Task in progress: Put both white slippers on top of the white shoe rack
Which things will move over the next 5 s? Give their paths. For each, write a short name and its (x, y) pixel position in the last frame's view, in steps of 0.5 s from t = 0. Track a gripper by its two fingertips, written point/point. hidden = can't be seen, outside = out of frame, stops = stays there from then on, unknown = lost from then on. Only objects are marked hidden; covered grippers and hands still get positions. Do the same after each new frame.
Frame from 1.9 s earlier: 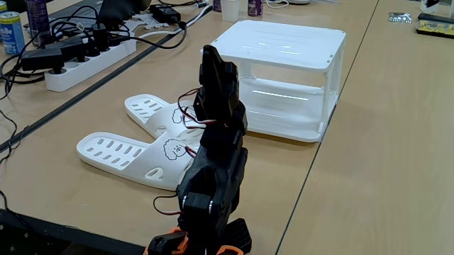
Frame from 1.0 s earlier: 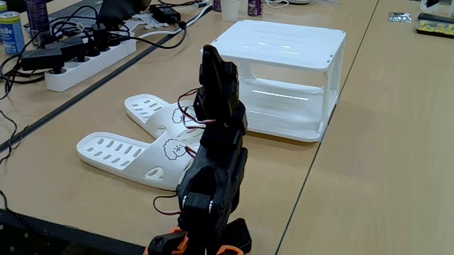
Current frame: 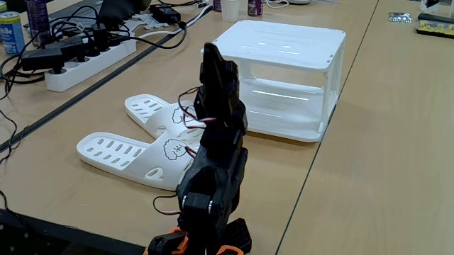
white slipper: (148, 161) (148, 161) (148, 161) (148, 161) (148, 161) (148, 161) (130, 163) (104, 169) stops
gripper: (210, 42)/(210, 41) outside outside (300, 91)/(299, 92) (255, 127)/(254, 128) (228, 155)/(228, 155) (187, 158)/(187, 159) (167, 149)/(167, 150) (185, 156)/(185, 157) (200, 181)/(200, 181) (175, 185)/(175, 186)

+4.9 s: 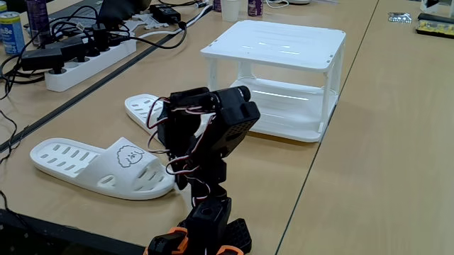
white slipper: (103, 169) (92, 167) stops
gripper: (180, 184)/(180, 185) (159, 177)/(160, 178) (152, 160)/(156, 167) (129, 146)/(133, 157) (109, 145)/(116, 162) (111, 146)/(118, 163) (130, 159)/(138, 175) (122, 152)/(129, 168) (111, 145)/(117, 165) (93, 149)/(100, 170) (108, 145)/(114, 166)

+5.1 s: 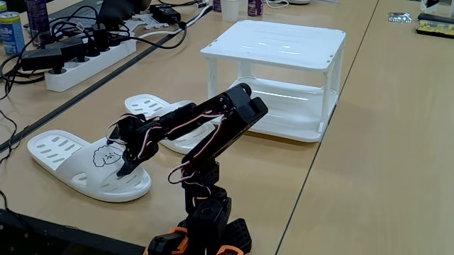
white slipper: (90, 166) (79, 142) (93, 55) (160, 11) (217, 11) (240, 13) (247, 16) (249, 16) (244, 20) (244, 22) (247, 22)
gripper: (108, 145)/(114, 166) (103, 130)/(103, 133) (113, 36)/(112, 38) outside (223, 2)/(223, 4) (255, 8)/(255, 10) (259, 8)/(258, 10) (258, 10)/(257, 11) (249, 14)/(248, 15) (248, 14)/(247, 16) (254, 14)/(254, 16)

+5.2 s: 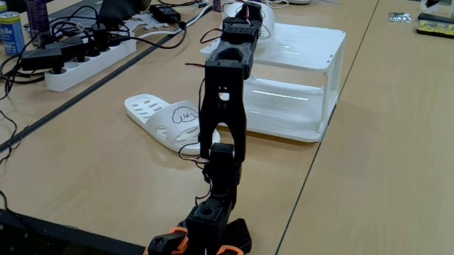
white slipper: (248, 22) (245, 26) (243, 30) (240, 30) stops
gripper: (254, 14)/(254, 16) (254, 14)/(251, 24) (249, 14)/(246, 24) (243, 13)/(240, 24) (239, 13)/(237, 24) (238, 21)/(235, 32) (237, 24)/(235, 34) (237, 21)/(234, 32) (259, 57)/(256, 68) (211, 107)/(207, 125) (203, 101)/(199, 119)

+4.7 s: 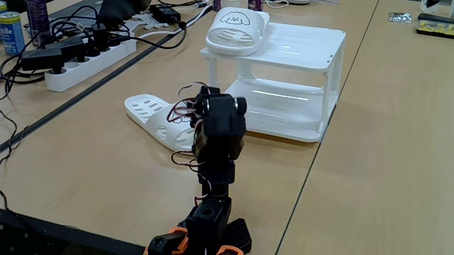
white slipper: (172, 124) (172, 124) (172, 124) (172, 124) (168, 122) (164, 120) (167, 121) (167, 121) (164, 115) (166, 99) (187, 47)
gripper: (205, 106)/(202, 125) (203, 106)/(199, 124) (200, 108)/(197, 127) (189, 110)/(186, 128) (181, 101)/(179, 119) (172, 102)/(170, 120) (184, 112)/(182, 130) (184, 106)/(181, 124) (168, 108)/(166, 123) (166, 93)/(166, 94) (139, 28)/(138, 30)

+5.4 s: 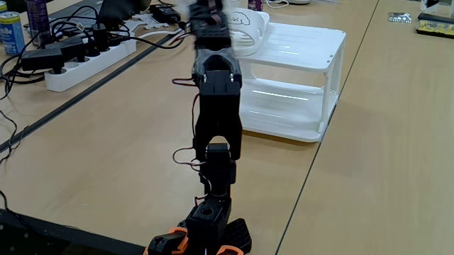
white slipper: (204, 6) (238, 10) (271, 15) (298, 20) (295, 24) (290, 32) (288, 38) stops
gripper: outside outside (305, 5)/(304, 6) outside/(299, 1) outside/(288, 13) (291, 14)/(287, 30) (289, 14)/(284, 30) (281, 21)/(277, 33) (276, 47)/(275, 48) (279, 52)/(279, 53) (279, 46)/(278, 47)

